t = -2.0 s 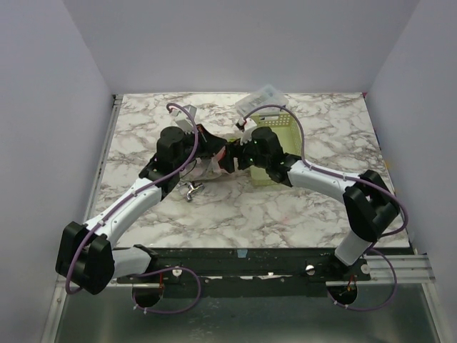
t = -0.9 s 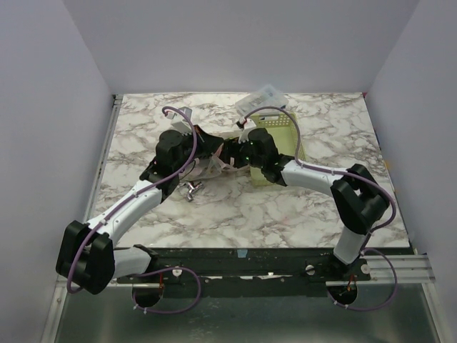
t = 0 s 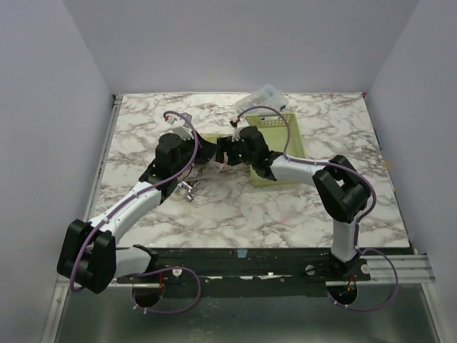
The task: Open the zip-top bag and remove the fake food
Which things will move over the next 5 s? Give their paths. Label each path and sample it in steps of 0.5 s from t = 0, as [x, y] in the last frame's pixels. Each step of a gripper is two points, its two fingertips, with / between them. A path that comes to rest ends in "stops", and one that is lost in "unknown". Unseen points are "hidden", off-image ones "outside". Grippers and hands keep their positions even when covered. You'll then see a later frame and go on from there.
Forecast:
clear zip-top bag of fake food: [199, 157] [198, 157] [197, 157] [196, 158] [195, 158] [195, 158] [194, 160] [192, 161] [187, 163] [182, 164] [177, 165]
red fake tomato: hidden hidden hidden hidden [213, 160] [211, 161] [210, 163] [210, 166] [208, 168] [204, 168] [201, 166]
robot's left gripper: [219, 145]/[219, 145] [218, 149]/[218, 149] [217, 150]/[217, 150] [217, 152]/[217, 152] [212, 153]/[212, 153] [211, 153]/[211, 153] [209, 153]/[209, 153] [210, 157]/[210, 157] [212, 161]/[212, 161] [208, 165]/[208, 165] [207, 165]/[207, 165]
robot's right gripper: [210, 158]/[226, 154] [207, 158]/[222, 155] [205, 156]/[217, 153] [206, 156]/[216, 154] [212, 156]/[222, 154] [216, 157]/[224, 154] [217, 157]/[221, 155] [208, 166]/[218, 161] [202, 168]/[215, 161] [199, 167]/[213, 161] [195, 165]/[210, 158]

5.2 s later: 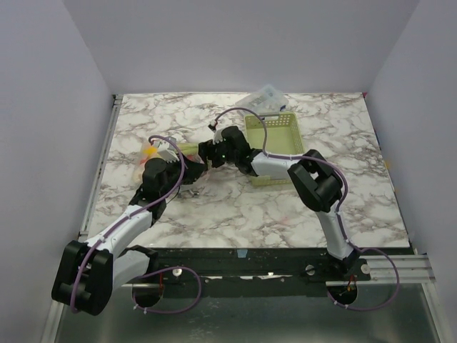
clear zip-top bag of fake food: [176, 165] [176, 166] [184, 168] [189, 173] [191, 175] [190, 175] [189, 174] stops
red fake tomato: [199, 166] [200, 166] [207, 170] [212, 177] [213, 179] [209, 177] [205, 173] [204, 172] [205, 173] [211, 174] [214, 175]
robot's left gripper: [206, 165]/[206, 165] [208, 166]/[208, 166] [207, 168]/[207, 168] [212, 176]/[212, 176] [215, 174]/[215, 174] [207, 171]/[215, 172] [167, 158]/[186, 156] [149, 159]/[168, 149] [150, 163]/[168, 154] [160, 165]/[170, 159] [161, 165]/[171, 159]
robot's right gripper: [193, 164]/[208, 158] [201, 167]/[210, 163] [211, 176]/[219, 169] [216, 190]/[220, 171] [214, 192]/[218, 176] [209, 184]/[217, 168] [207, 184]/[217, 169] [205, 182]/[215, 167] [203, 181]/[212, 166] [200, 181]/[209, 166] [200, 185]/[209, 170]

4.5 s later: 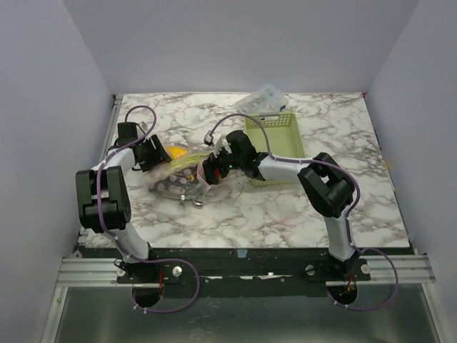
red fake tomato: [211, 174] [214, 175] [217, 176] [219, 177] [222, 178] [230, 175] [246, 165] [264, 151] [270, 142] [268, 131] [263, 134]
robot's left gripper: [160, 165]/[170, 159] [161, 165]/[171, 159] [155, 160]/[169, 152] [145, 150]/[166, 145] [163, 167]/[180, 166] [169, 170]/[185, 172] stops
robot's right gripper: [200, 181]/[209, 166] [200, 185]/[209, 170] [205, 184]/[213, 168] [210, 185]/[218, 169] [216, 189]/[222, 171] [226, 187]/[229, 168] [241, 176]/[244, 158] [261, 157]/[269, 143] [264, 152]/[275, 142] [259, 133]/[273, 128] [252, 136]/[267, 131]

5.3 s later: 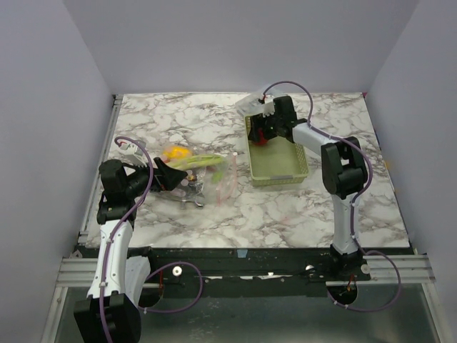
robot's left gripper: [171, 171]/[186, 172] [171, 171]/[186, 172] [171, 171]/[186, 172] [171, 171]/[186, 172] [175, 173]/[189, 173] [188, 182]/[206, 186] [198, 183]/[222, 187] [213, 175]/[234, 182] [220, 176]/[232, 181] [222, 179]/[223, 179] [215, 179]/[215, 179]
robot's right gripper: [250, 138]/[265, 132] [250, 136]/[266, 130] [250, 136]/[267, 130] [251, 132]/[269, 125] [253, 136]/[271, 128] [257, 157]/[269, 140] [267, 176]/[276, 158] [272, 183]/[279, 164] [272, 185]/[277, 165] [271, 190]/[275, 171] [264, 199]/[263, 178]

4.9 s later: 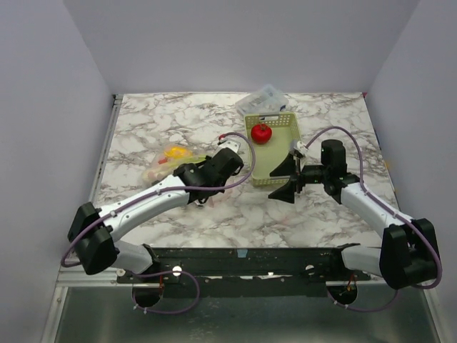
robot's left gripper: [216, 179]/[216, 179] [212, 178]/[212, 178] [211, 173]/[211, 173] [211, 169]/[211, 169] [210, 169]/[210, 169] [212, 166]/[212, 166] [215, 164]/[215, 164] [208, 164]/[208, 164] [208, 166]/[215, 166] [174, 176]/[195, 174] [173, 184]/[193, 181]
robot's right gripper: [268, 195]/[269, 175] [236, 201]/[231, 180] [220, 190]/[221, 174] [211, 185]/[215, 171] [210, 182]/[215, 169] [208, 180]/[214, 168] [205, 181]/[212, 170] [199, 183]/[210, 175] [195, 183]/[206, 175] [196, 191]/[206, 182] [197, 199]/[203, 187]

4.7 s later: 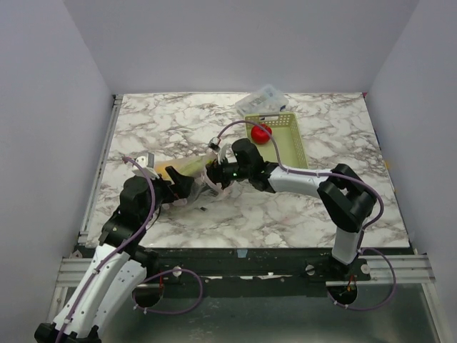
gray fake fish: [196, 189] [197, 190] [198, 190] [201, 189] [204, 188] [208, 188] [214, 187] [220, 186] [231, 181] [242, 174] [255, 166]
robot's left gripper: [172, 181]/[193, 178] [173, 185]/[193, 182] [168, 188]/[187, 182] [165, 188]/[185, 182] [169, 190]/[188, 186] [171, 191]/[190, 188] stops
robot's right gripper: [196, 193]/[205, 183] [197, 199]/[202, 189] [198, 201]/[201, 195] [199, 200]/[199, 200] [206, 188]/[206, 188] [222, 181]/[222, 181] [235, 177]/[235, 177] [243, 176]/[243, 176] [252, 175]/[252, 175] [257, 171]/[257, 171] [264, 166]/[264, 166]

